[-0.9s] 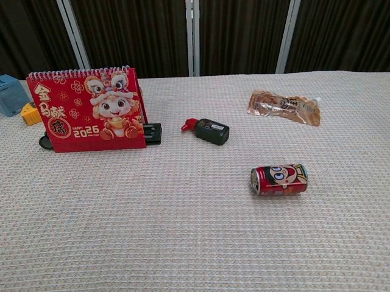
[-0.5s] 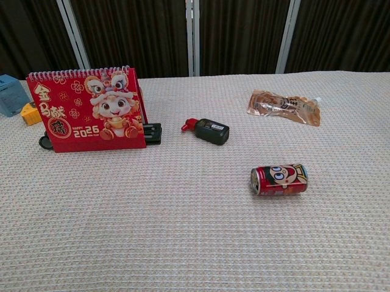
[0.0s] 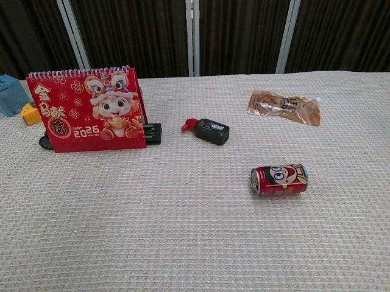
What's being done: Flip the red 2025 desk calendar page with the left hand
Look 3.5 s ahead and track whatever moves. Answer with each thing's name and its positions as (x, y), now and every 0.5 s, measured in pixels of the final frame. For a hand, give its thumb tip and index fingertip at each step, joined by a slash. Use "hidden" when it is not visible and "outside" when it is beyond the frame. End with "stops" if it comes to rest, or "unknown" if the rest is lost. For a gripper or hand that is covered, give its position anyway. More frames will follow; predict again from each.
red desk calendar: (87, 109) (87, 109) (87, 109) (87, 109) (90, 108) (94, 106) (94, 100) (94, 104)
left robot hand: outside outside (35, 135)/(27, 158) (51, 139)/(44, 160) (62, 133)/(57, 156) (78, 114)/(72, 141) (68, 44)/(70, 82) (60, 15)/(55, 65)

